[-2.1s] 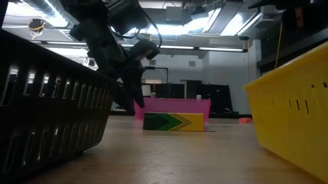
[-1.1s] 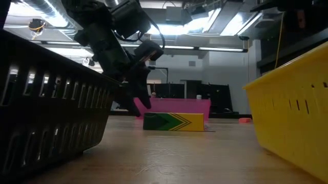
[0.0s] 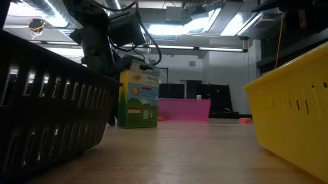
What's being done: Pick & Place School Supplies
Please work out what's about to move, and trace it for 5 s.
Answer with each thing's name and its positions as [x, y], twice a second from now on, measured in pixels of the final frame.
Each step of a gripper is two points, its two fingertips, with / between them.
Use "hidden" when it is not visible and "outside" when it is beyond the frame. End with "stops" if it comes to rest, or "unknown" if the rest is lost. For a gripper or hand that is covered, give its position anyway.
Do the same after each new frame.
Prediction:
green and yellow crayon box: [139, 96] [139, 96] [139, 96] [139, 96] [139, 96] [142, 97] [169, 73] [172, 70] [183, 92] [184, 102] [184, 102]
robot's left gripper: [111, 127]/[118, 124] [110, 112]/[116, 111] [128, 69]/[129, 62] [136, 50]/[136, 43] [141, 73]/[142, 71] [143, 76]/[144, 75] [164, 56]/[164, 56] [170, 56]/[171, 56] [180, 80]/[182, 78] [163, 71]/[169, 66] [86, 80]/[88, 77]
robot's right gripper: outside/[253, 8] outside/[254, 8] outside/[251, 11] [248, 2]/[253, 16] [249, 4]/[253, 17] [248, 5]/[253, 18] [247, 8]/[251, 21] [246, 10]/[251, 22] [245, 10]/[250, 21] [245, 9]/[250, 21] [239, 3]/[243, 14]

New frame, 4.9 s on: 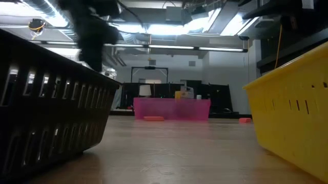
pink eraser: hidden hidden hidden hidden hidden hidden [153, 78] [146, 48] [47, 17] [40, 113] [44, 138]
robot's left gripper: [100, 76]/[102, 72] [66, 94]/[64, 94] [64, 103]/[63, 104] [65, 117]/[65, 120] [68, 122]/[69, 123] [117, 92]/[119, 90] [155, 78]/[157, 76] [152, 54]/[155, 47] [48, 23]/[44, 5] [56, 66]/[47, 34] [148, 86]/[154, 81]
robot's right gripper: [240, 3]/[244, 15] [239, 2]/[243, 14] [240, 1]/[244, 13] [240, 0]/[244, 12] outside/[245, 10] outside/[244, 9] outside/[244, 9] outside/[241, 7] outside outside outside

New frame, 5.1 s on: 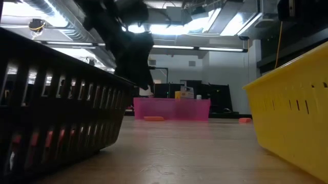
green and yellow crayon box: [184, 102] [184, 102] [179, 108] [174, 114] stops
green and yellow crayon box: hidden hidden hidden [139, 103] [145, 118] stops
pink plastic bin: [172, 109] [172, 109] [163, 100] [154, 91] [151, 88] stops
pink eraser: [154, 119] [154, 119] [153, 109] [152, 99] [142, 52] [73, 27] [35, 20] [62, 120] [60, 137] stops
robot's left gripper: [147, 90]/[152, 86] [147, 112]/[150, 111] [153, 124]/[155, 126] [151, 111]/[153, 109] [145, 57]/[146, 53] outside [33, 30]/[16, 7] [78, 63]/[68, 37] [114, 47]/[118, 17] [147, 49]/[154, 33] [149, 59]/[154, 53]

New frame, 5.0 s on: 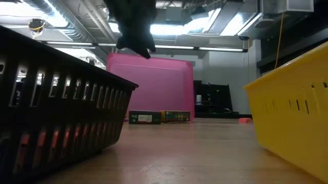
green and yellow crayon box: [173, 116] [170, 111] [167, 105] [163, 101] hidden hidden hidden hidden hidden hidden hidden
pink plastic bin: [151, 88] [151, 91] [151, 98] [152, 108] stops
robot's left gripper: [149, 59]/[154, 53] [155, 66]/[160, 61] [153, 68]/[159, 64] [158, 71]/[163, 65] [158, 43]/[161, 31] [184, 60]/[189, 49] [221, 88]/[224, 81] [222, 93]/[225, 88] [165, 64]/[163, 60] [143, 17]/[142, 9] outside
robot's right gripper: outside outside outside outside outside outside outside outside [277, 17]/[280, 27] [290, 100]/[293, 103] [278, 124]/[285, 125]

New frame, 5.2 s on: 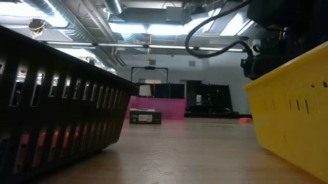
pink eraser: hidden hidden [188, 20] [133, 1] [14, 83] [29, 94] [41, 103] stops
robot's left gripper: outside [113, 0]/outside outside [86, 41]/[92, 37] [93, 47]/[98, 41] [95, 39]/[99, 32] [130, 19]/[128, 2] [130, 41]/[133, 31] [124, 28]/[127, 15] [129, 20]/[132, 6] [134, 11]/outside
robot's right gripper: [280, 131]/[287, 131] [283, 131]/[286, 131] outside/[175, 4] outside outside outside outside [244, 12]/[252, 15] [259, 58]/[268, 61] [241, 79]/[250, 82] [244, 99]/[252, 100]

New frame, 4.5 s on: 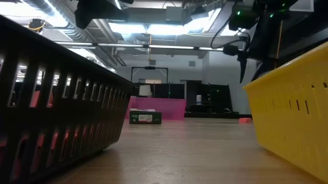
pink eraser: [245, 120] [245, 120] [245, 120] [243, 120] [243, 118] [244, 118] [229, 95] [211, 43] hidden hidden hidden
robot's left gripper: [129, 19]/[133, 5] [134, 11]/outside [134, 12]/outside [139, 18]/[144, 3] [142, 19]/[147, 4] [143, 16]/[148, 1] [132, 39]/[139, 28] [113, 56]/[118, 44] [152, 15]/outside outside outside
robot's right gripper: [241, 80]/[250, 83] [244, 101]/[253, 102] [240, 108]/[248, 109] [241, 116]/[249, 118] [242, 118]/[250, 120] [245, 119]/[247, 119] [232, 102]/[234, 103] [213, 36]/[214, 39] outside/[178, 3] outside outside

